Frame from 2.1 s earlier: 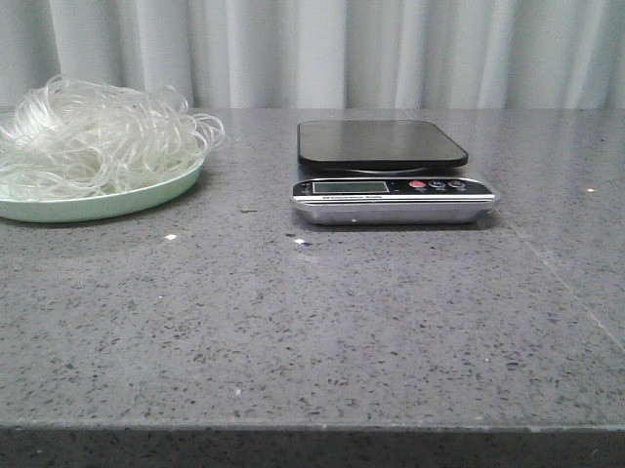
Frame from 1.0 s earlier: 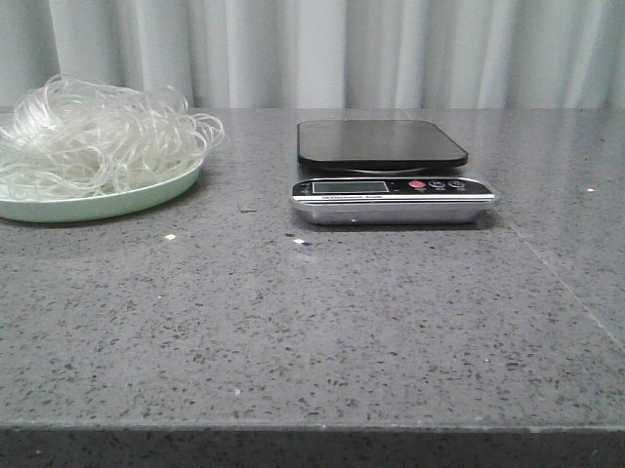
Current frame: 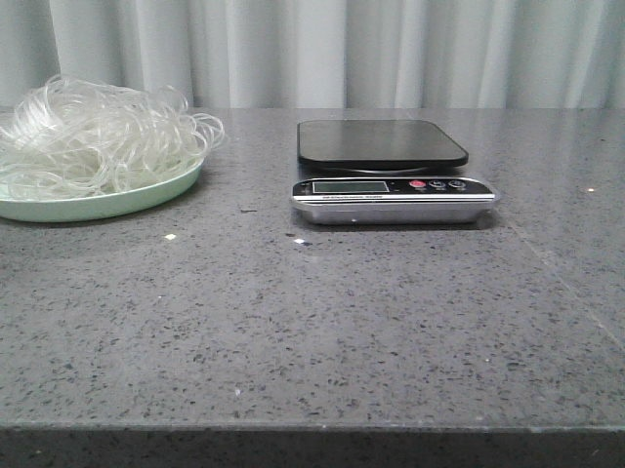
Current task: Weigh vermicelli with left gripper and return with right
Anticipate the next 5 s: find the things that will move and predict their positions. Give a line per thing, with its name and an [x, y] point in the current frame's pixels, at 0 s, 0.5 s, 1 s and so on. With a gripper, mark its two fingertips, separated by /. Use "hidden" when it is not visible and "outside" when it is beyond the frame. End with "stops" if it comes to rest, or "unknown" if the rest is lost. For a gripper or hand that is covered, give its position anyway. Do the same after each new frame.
white vermicelli bundle: [103, 142] [103, 142] [104, 144] [106, 143] [122, 112] [225, 8] [372, 50] [369, 93] [370, 95] [364, 95] [355, 96]
left gripper: outside [39, 53]/[0, 88] [86, 106]/[6, 146] [74, 115]/[15, 142] [71, 86]/[23, 101] outside outside [371, 35]/[330, 46] [380, 48]/[320, 63] [377, 43]/[288, 64] [304, 22]/[224, 21]

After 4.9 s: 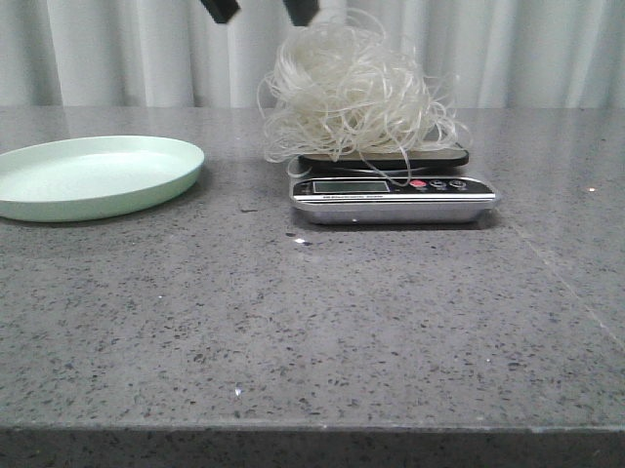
white vermicelli bundle: [355, 96] [353, 96] [353, 96] [353, 96] [353, 96] [353, 96] [353, 96] [353, 96] [352, 104] [347, 99] [304, 74]
right gripper: outside outside outside outside outside outside outside [319, 24]/[394, 20] [317, 100]/[395, 77] [327, 79]/[385, 62] [334, 66]/[379, 53]

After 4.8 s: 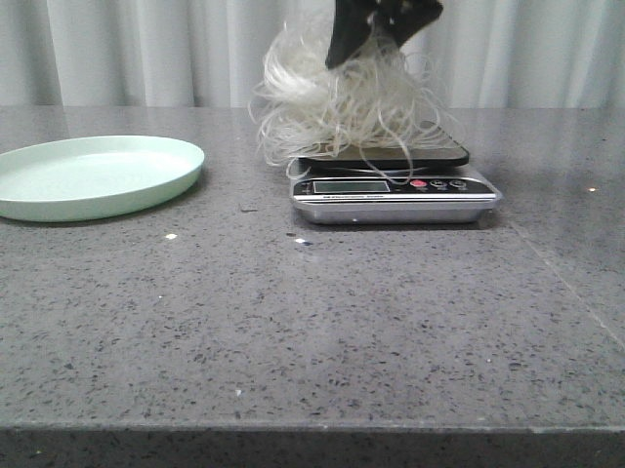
white vermicelli bundle: [344, 96] [238, 39] [119, 62] [94, 110] [90, 128] [83, 132] [79, 135] stops
right gripper: [334, 66]/[379, 53] outside outside outside [88, 94]/[139, 78] outside outside outside outside outside outside

